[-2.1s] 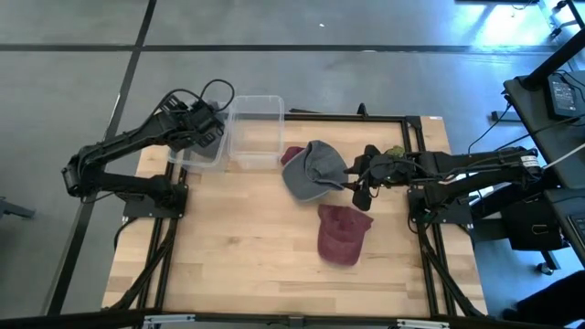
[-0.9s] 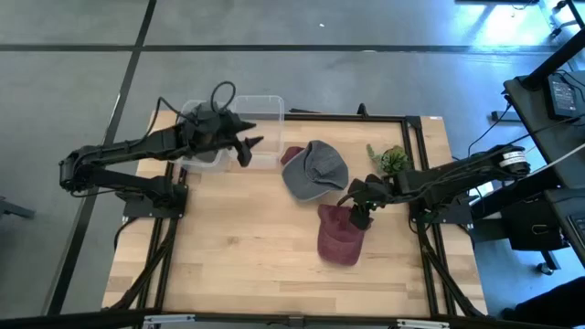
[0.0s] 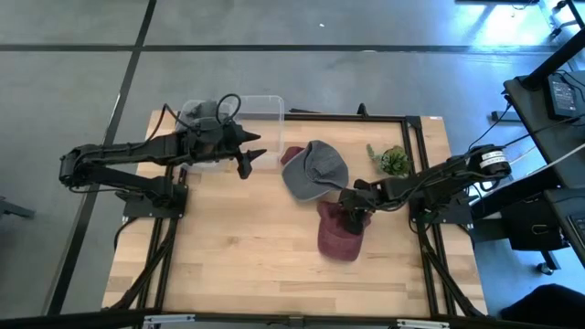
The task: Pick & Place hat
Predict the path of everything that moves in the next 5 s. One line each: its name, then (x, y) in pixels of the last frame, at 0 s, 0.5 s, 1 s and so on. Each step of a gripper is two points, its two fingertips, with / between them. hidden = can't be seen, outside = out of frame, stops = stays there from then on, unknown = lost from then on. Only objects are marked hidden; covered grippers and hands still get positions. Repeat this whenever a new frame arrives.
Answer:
maroon baseball cap: (342, 230) (340, 226) (319, 192) (309, 181) (303, 178) (297, 175) (294, 172) (280, 146) (263, 113) (260, 111) (261, 116)
robot's left gripper: (261, 137)/(266, 150) (260, 138)/(266, 150) (279, 138)/(282, 151) (296, 142)/(296, 157) (302, 155)/(301, 170) (301, 153)/(301, 165) (302, 158)/(302, 159) (278, 116)/(278, 116) (257, 88)/(258, 88) (259, 103)/(259, 103) (261, 106)/(262, 107)
robot's right gripper: (345, 214)/(346, 212) (347, 209)/(347, 207) (330, 177)/(330, 174) (316, 168)/(316, 165) (307, 162)/(307, 159) (305, 159)/(305, 155) (303, 160)/(304, 155) (327, 160)/(331, 145) (333, 164)/(337, 148) stops

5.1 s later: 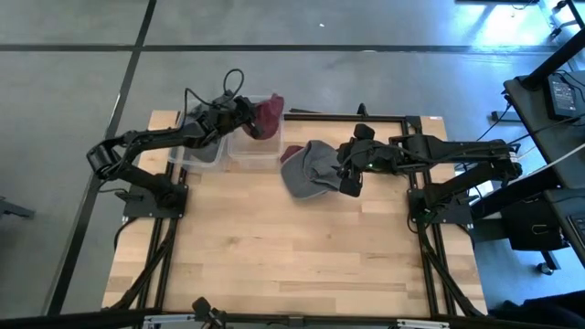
gray baseball cap: (314, 170) (314, 170) (314, 170) (314, 170) (314, 170) (313, 170) (311, 169) (307, 170) (307, 168) (304, 170) (296, 177)
robot's left gripper: (260, 105)/(261, 106) (254, 105)/(256, 107) (246, 98)/(252, 103) (241, 99)/(248, 104) (246, 101)/(252, 107) (250, 105)/(255, 111) (250, 106)/(255, 112) (250, 106)/(255, 112) (260, 117)/(264, 124) (278, 142)/(279, 152) (282, 158)/(283, 169)
robot's right gripper: (332, 165)/(337, 150) (332, 165)/(337, 151) (335, 167)/(340, 153) (338, 168)/(342, 154) (354, 170)/(355, 157) (357, 177)/(353, 165) (343, 171)/(339, 161) (334, 168)/(333, 166) (321, 159)/(321, 159) (313, 160)/(313, 160) (303, 161)/(303, 161)

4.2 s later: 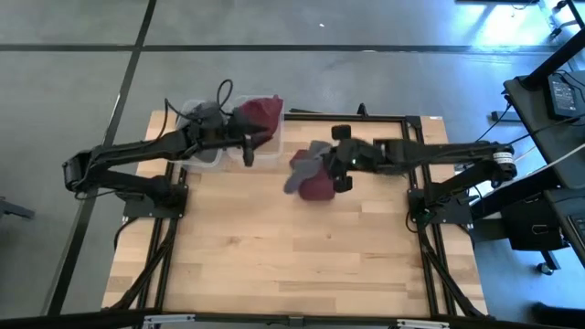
gray baseball cap: (308, 166) (301, 173) (294, 179) (288, 182) (287, 185) (284, 189) (281, 199) (277, 208) stops
robot's left gripper: (269, 128)/(272, 136) (283, 152)/(283, 163) (285, 160)/(286, 170) (292, 166)/(293, 176) (294, 172)/(294, 175) (293, 175)/(293, 175) (284, 179)/(284, 179) (278, 195)/(278, 195) (277, 205)/(277, 205) stops
robot's right gripper: (321, 155)/(321, 155) (308, 159)/(308, 159) (298, 166)/(298, 166) (293, 164)/(293, 164) (294, 166)/(294, 166) (294, 168)/(294, 168) (313, 172)/(314, 159) (309, 177)/(308, 159) (306, 196)/(301, 181) (304, 202)/(300, 192) (300, 194)/(300, 194)

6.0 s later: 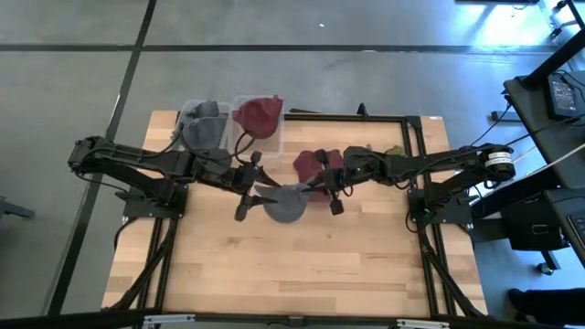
gray baseball cap: (284, 202) (285, 200) (287, 200) (289, 201) (289, 201) (289, 201) (283, 177) (229, 143) (217, 141) (204, 139) (200, 138)
robot's left gripper: (281, 188)/(278, 201) (292, 176)/(290, 189) (299, 182)/(298, 192) (296, 185)/(296, 187) (295, 181)/(295, 189) (296, 182)/(296, 183) (280, 163)/(280, 164) (235, 127)/(236, 128) (210, 109)/(211, 110) (197, 109)/(198, 110) (196, 123)/(197, 124)
robot's right gripper: (301, 189)/(301, 189) (300, 189)/(300, 189) (301, 188)/(301, 188) (301, 189)/(301, 188) (301, 189)/(301, 188) (301, 189)/(300, 188) (310, 190)/(308, 180) (327, 191)/(326, 176) (328, 194)/(327, 180) (327, 194)/(327, 180) (323, 191)/(323, 177)

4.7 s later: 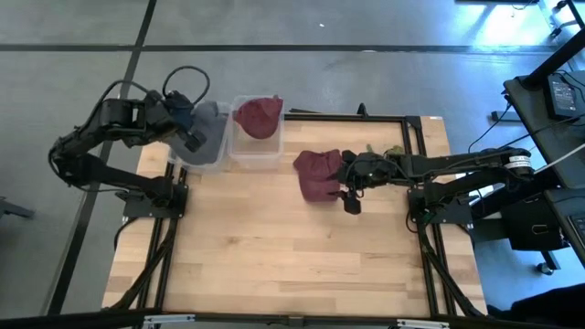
robot's left gripper: (193, 115)/(194, 116) (197, 119)/(198, 120) (191, 109)/(192, 110) (201, 122)/(202, 123) (203, 138)/(204, 139) (197, 148)/(200, 150) (195, 143)/(203, 148) (196, 127)/(208, 134) (241, 129)/(249, 140) (268, 147)/(272, 159) (269, 147)/(272, 159)
robot's right gripper: (326, 193)/(326, 179) (323, 191)/(323, 177) (322, 190)/(322, 176) (321, 190)/(321, 176) (322, 190)/(321, 176) (322, 191)/(322, 176) (322, 191)/(322, 176) (322, 191)/(322, 177) (320, 172)/(325, 162) (326, 166)/(335, 159) (330, 166)/(334, 163)

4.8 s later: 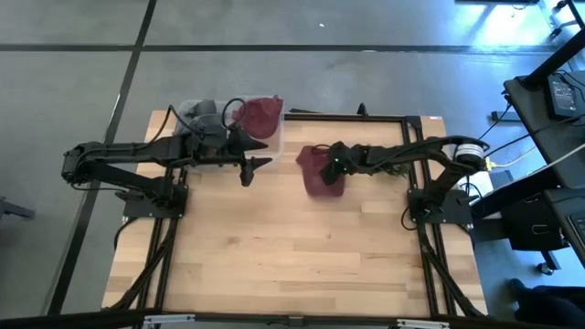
maroon baseball cap: (321, 170) (324, 170) (329, 164) (318, 166) (312, 169) (310, 168) (298, 162) (276, 146) (264, 129) (259, 122) (258, 115)
robot's left gripper: (268, 147)/(272, 159) (275, 151)/(279, 163) (292, 148)/(296, 160) (294, 153)/(297, 165) (294, 151)/(297, 163) (297, 158)/(298, 168) (296, 157)/(296, 157) (275, 120)/(275, 120) (262, 113)/(262, 113) (259, 106)/(259, 107) (253, 103)/(253, 103)
robot's right gripper: (327, 167)/(335, 161) (331, 159)/(331, 158) (329, 158)/(329, 158) (323, 160)/(323, 160) (320, 165)/(320, 165) (317, 163)/(317, 163) (317, 165)/(317, 164) (330, 173)/(333, 160) (338, 171)/(344, 158) (338, 170)/(345, 158) (338, 163)/(346, 152)

